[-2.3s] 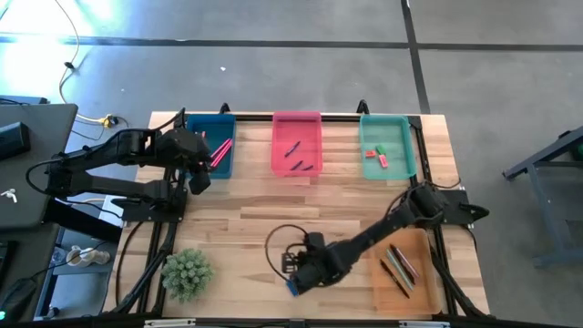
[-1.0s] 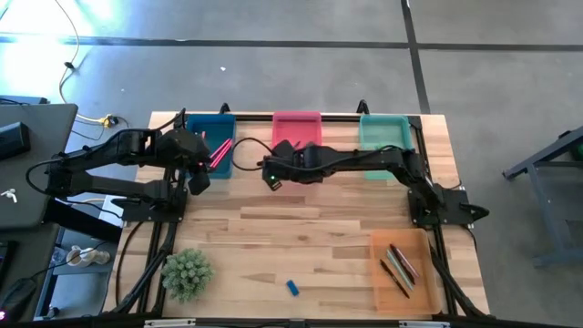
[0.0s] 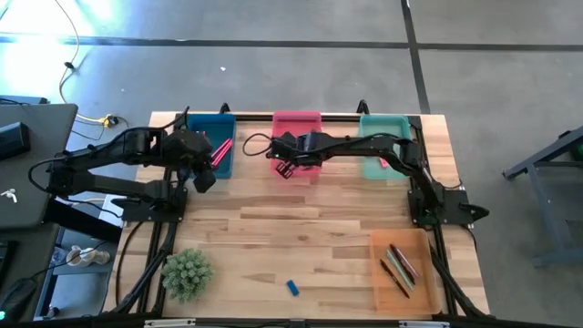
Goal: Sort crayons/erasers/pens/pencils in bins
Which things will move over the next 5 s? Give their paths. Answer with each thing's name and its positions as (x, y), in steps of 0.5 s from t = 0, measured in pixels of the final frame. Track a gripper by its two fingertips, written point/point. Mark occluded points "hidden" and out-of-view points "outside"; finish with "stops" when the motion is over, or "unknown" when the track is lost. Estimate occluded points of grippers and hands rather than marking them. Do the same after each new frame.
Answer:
robot's left gripper: (215, 161)/(218, 168) (217, 162)/(220, 169) (217, 163)/(221, 169) (216, 161)/(220, 167) (216, 161)/(220, 167) (217, 161)/(220, 167) (217, 161)/(220, 168) (217, 161)/(220, 168) (217, 161)/(220, 167) (218, 166)/(221, 175) (235, 181)/(236, 195)
robot's right gripper: (295, 153)/(295, 152) (298, 157)/(298, 157) (297, 160)/(300, 157) (295, 162)/(299, 158) (290, 195)/(295, 191) (294, 229)/(299, 226) (283, 246)/(289, 244) (279, 254)/(284, 251) (292, 253)/(298, 251) (317, 246)/(323, 243) (338, 247)/(344, 244)

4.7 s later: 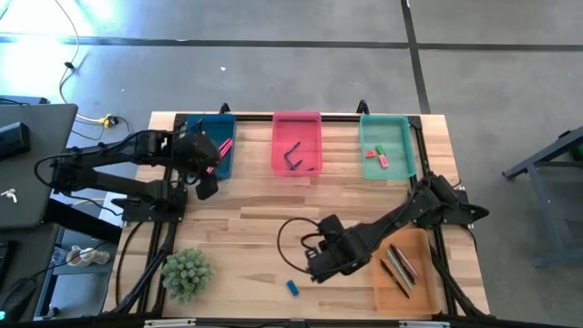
robot's left gripper: (219, 167)/(223, 179) (247, 192)/(246, 207) (266, 219)/(261, 236) (274, 245)/(267, 260) (284, 261)/(277, 276) (292, 271)/(284, 285) (299, 279)/(290, 292) (296, 283)/(286, 295) (295, 282)/(286, 293) (292, 282)/(288, 287) (290, 285)/(288, 288)
robot's right gripper: (328, 244)/(334, 241) (345, 245)/(351, 242) (342, 234)/(348, 231) (335, 216)/(342, 214) (332, 202)/(339, 200) (332, 200)/(338, 198) (331, 199)/(338, 197) (331, 198)/(338, 197) (330, 199)/(336, 197) (331, 200)/(337, 198) (339, 208)/(346, 205)

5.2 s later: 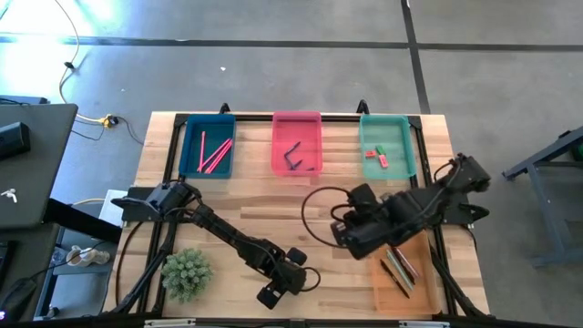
blue eraser: hidden hidden (322, 279) (335, 278) (340, 277) (345, 276) hidden hidden hidden hidden hidden
robot's left gripper: (292, 286)/(290, 289) (306, 280)/(304, 284) (322, 277)/(321, 281) (335, 277)/(334, 281) (343, 277)/(341, 282) (347, 275)/(345, 279) (350, 272)/(348, 276) (350, 270)/(349, 274) (346, 255)/(342, 267) (328, 226)/(324, 240) (310, 215)/(305, 227)
robot's right gripper: (345, 215)/(351, 212) (344, 243)/(350, 239) (353, 266)/(359, 264) (354, 274)/(359, 273) (351, 279)/(357, 278) (352, 277)/(358, 276) (350, 272)/(355, 272) (352, 271)/(352, 271) (352, 265)/(352, 265) (353, 249)/(353, 249) (350, 226)/(350, 226)

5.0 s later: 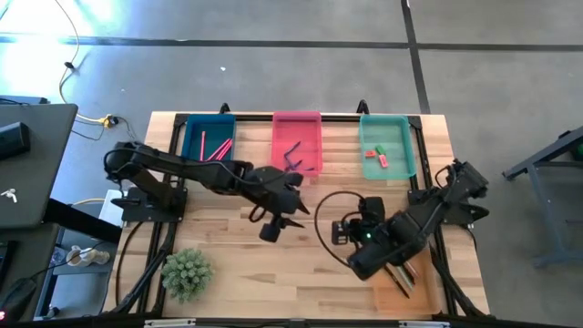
robot's left gripper: (310, 215)/(305, 227) (284, 205)/(281, 215) (286, 183)/(283, 194) (288, 149)/(288, 159) (286, 136)/(288, 146) (285, 132)/(287, 141) (285, 130)/(288, 139) (264, 128)/(266, 138) (254, 143)/(255, 153) (239, 157)/(240, 166) (219, 160)/(219, 169)
robot's right gripper: (350, 226)/(350, 226) (343, 201)/(343, 201) (352, 162)/(352, 162) (392, 122)/(392, 122) (408, 133)/(408, 133) (387, 149)/(387, 149) (381, 153)/(381, 153) (376, 154)/(380, 155) (370, 148)/(377, 149) (353, 130)/(359, 129) (341, 135)/(346, 132)

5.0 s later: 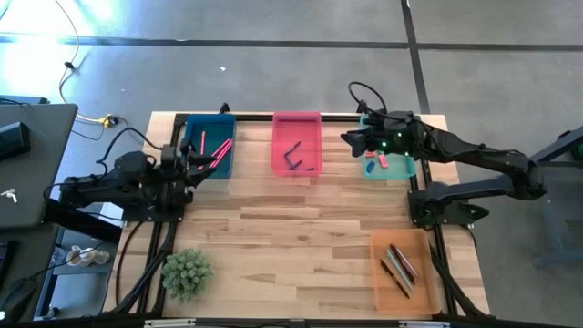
robot's left gripper: (218, 160)/(218, 169) (226, 169)/(226, 178) (230, 171)/(230, 174) stops
robot's right gripper: (341, 135)/(346, 133) (341, 139)/(346, 137) (384, 128)/(386, 123) (385, 142)/(388, 136) (367, 164)/(369, 158) (366, 178)/(366, 171) stops

